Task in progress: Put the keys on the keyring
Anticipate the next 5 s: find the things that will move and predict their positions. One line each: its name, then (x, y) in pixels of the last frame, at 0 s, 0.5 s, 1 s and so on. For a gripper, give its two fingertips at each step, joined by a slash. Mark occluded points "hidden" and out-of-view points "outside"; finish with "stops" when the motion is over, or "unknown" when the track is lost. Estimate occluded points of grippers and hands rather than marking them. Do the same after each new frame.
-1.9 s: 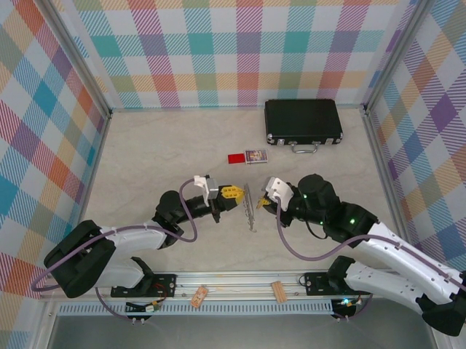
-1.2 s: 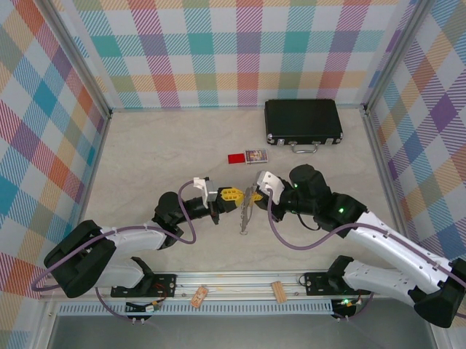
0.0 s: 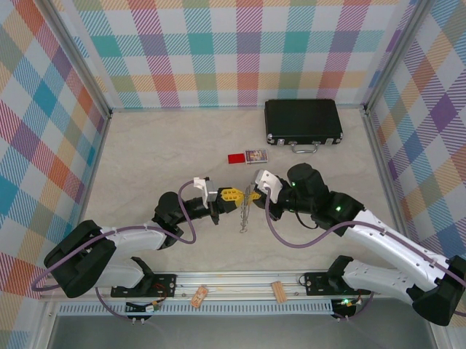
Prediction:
large metal keyring with small rings: (245, 207) (244, 207) (244, 205) (245, 205) (244, 205) (243, 205) (243, 204) (245, 200) (247, 192) (249, 186) (249, 185)
small key with yellow head: (251, 197) (252, 197) (252, 197) (250, 198) (250, 198) (249, 201) (249, 203) (249, 197) (251, 189) (252, 184) (252, 184)
robot's left gripper: (243, 194)/(243, 194) (243, 194)/(243, 194) (243, 194)/(243, 194) (243, 194)/(243, 194) (243, 194)/(243, 194) (243, 193)/(243, 194) (243, 193)/(243, 193) (242, 187)/(242, 187) (246, 173)/(246, 173) (246, 170)/(246, 170) (246, 169)/(246, 169)
robot's right gripper: (251, 196)/(251, 196) (252, 195)/(252, 195) (252, 196)/(252, 196) (251, 196)/(251, 196) (250, 197)/(250, 197) (249, 200)/(249, 200) (248, 201)/(249, 198) (257, 198)/(262, 191) (259, 177)/(263, 171) (253, 175)/(255, 170) (251, 175)/(253, 172)

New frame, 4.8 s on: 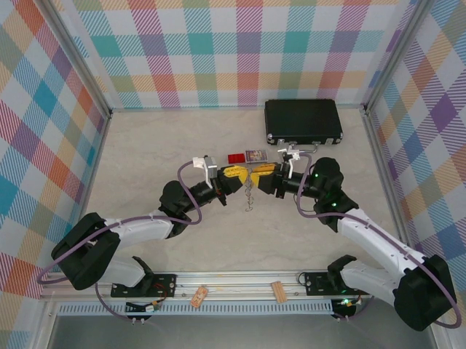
large metal keyring with small rings: (249, 185) (249, 185) (249, 187) (251, 191) (252, 195) (250, 204) (252, 213) (253, 213) (250, 214) (252, 212) (251, 206)
small key with yellow head: (252, 184) (252, 184) (252, 184) (253, 186) (256, 187) hidden hidden hidden hidden hidden (253, 201)
robot's left gripper: (246, 170)/(246, 170) (247, 169)/(247, 169) (247, 170)/(247, 170) (244, 165)/(247, 170) (234, 167)/(237, 172) (237, 185)/(240, 191) (244, 198)/(246, 204) (247, 200)/(248, 205) (248, 202)/(249, 206) (249, 204)/(249, 204) (250, 192)/(250, 192)
robot's right gripper: (252, 175)/(254, 171) (251, 174)/(252, 172) (251, 174)/(252, 173) (253, 175)/(253, 175) (255, 182)/(255, 182) (254, 194)/(254, 194) (256, 200)/(256, 200) (252, 203)/(252, 203) (252, 204)/(252, 204) (252, 203)/(252, 202) (252, 198)/(256, 187)

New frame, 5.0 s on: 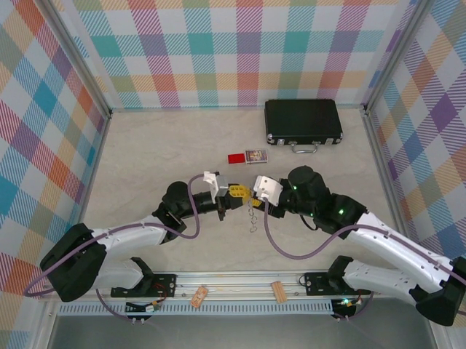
large metal keyring with small rings: (251, 206) (251, 202) (250, 200) (249, 199) (247, 200) (246, 199) (246, 198) (247, 196) (247, 196) (249, 195) (252, 193)
small key with yellow head: (253, 201) (253, 198) (253, 196) (253, 195) (252, 194) (251, 194) (252, 192) (251, 194) (251, 195) (253, 193) (255, 191)
robot's left gripper: (250, 192)/(250, 193) (249, 187)/(249, 187) stops
robot's right gripper: (252, 198)/(256, 187) (253, 196)/(256, 186) (256, 195)/(261, 186) (252, 194)/(255, 187) (253, 191)/(253, 191) (248, 196)/(250, 191) (261, 188)/(265, 181) (252, 186)/(255, 181) (250, 186)/(251, 183) stops

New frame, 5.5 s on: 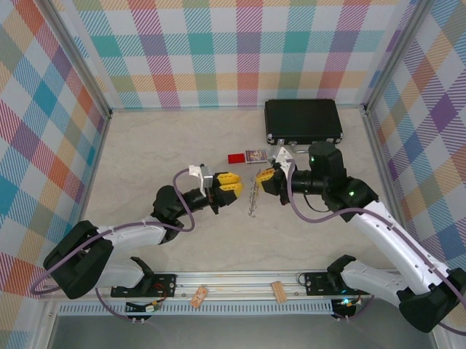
large metal keyring with small rings: (255, 191) (252, 201) (249, 208) (249, 209) (250, 209) (251, 207) (251, 205) (250, 202) (247, 197) stops
small key with yellow head: (257, 188) hidden hidden hidden hidden hidden hidden (254, 199) (251, 192) (248, 189) (247, 188)
robot's left gripper: (239, 178)/(242, 184) (241, 187)/(243, 193) (246, 197)/(247, 202) (248, 199)/(249, 203) (250, 203)/(250, 203) (250, 203)/(250, 203) (249, 200)/(249, 200) (247, 193)/(247, 193) (245, 184)/(245, 184) stops
robot's right gripper: (257, 180)/(257, 180) (254, 199)/(254, 199) (253, 199)/(253, 199) (251, 201)/(251, 201) (252, 202)/(252, 202) (252, 201)/(252, 201) (252, 200)/(252, 195) (260, 196)/(265, 185) (257, 192)/(263, 181) (248, 192)/(252, 184) (249, 189)/(249, 189)

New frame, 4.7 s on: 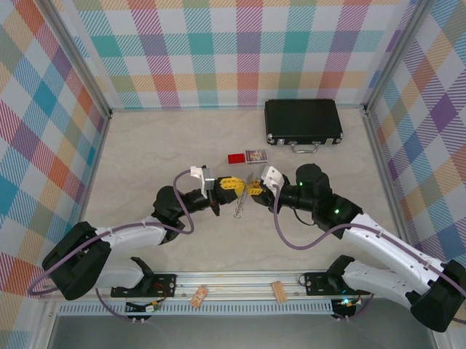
large metal keyring with small rings: (243, 193) (244, 196) (247, 193) (245, 194) (242, 193) (241, 193) (246, 195) (246, 202) (246, 206) (246, 208) (245, 211)
robot's left gripper: (244, 183)/(244, 183) (243, 183)/(243, 183) (242, 182)/(242, 182) (242, 182)/(242, 182) (242, 182)/(242, 182) (242, 182)/(242, 182) (239, 179)/(240, 184) (238, 188)/(240, 193) (241, 196)/(242, 201) (244, 200)/(245, 203) (246, 203)/(246, 203)
robot's right gripper: (248, 190)/(250, 187) (248, 190)/(248, 190) (250, 192)/(253, 186) (252, 185)/(255, 179) (246, 182)/(248, 178) (245, 182)/(245, 182) (249, 183)/(249, 183) (252, 191)/(252, 191) (251, 200)/(251, 200) (249, 203)/(249, 203) (249, 203)/(249, 203)

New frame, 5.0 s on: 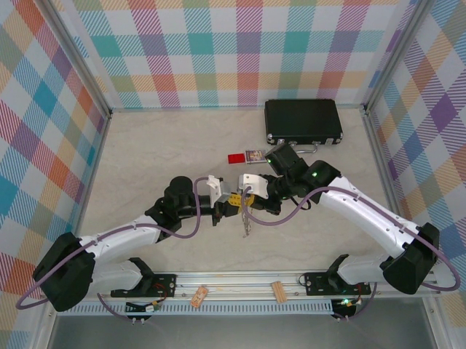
large metal keyring with small rings: (245, 211) (245, 205) (244, 199) (244, 194) (242, 191) (240, 188) (240, 189) stops
robot's left gripper: (246, 203)/(246, 203) (245, 198)/(245, 198) (241, 181)/(241, 181) (238, 177)/(239, 177) stops
robot's right gripper: (249, 203)/(249, 203) (253, 202)/(255, 192) (254, 197)/(258, 187) (248, 190)/(252, 180) (243, 190)/(248, 181) (244, 186)/(246, 181) (245, 186)/(245, 186) (242, 190)/(243, 188) (250, 186)/(253, 180) (244, 191)/(248, 182) (245, 192)/(248, 182)

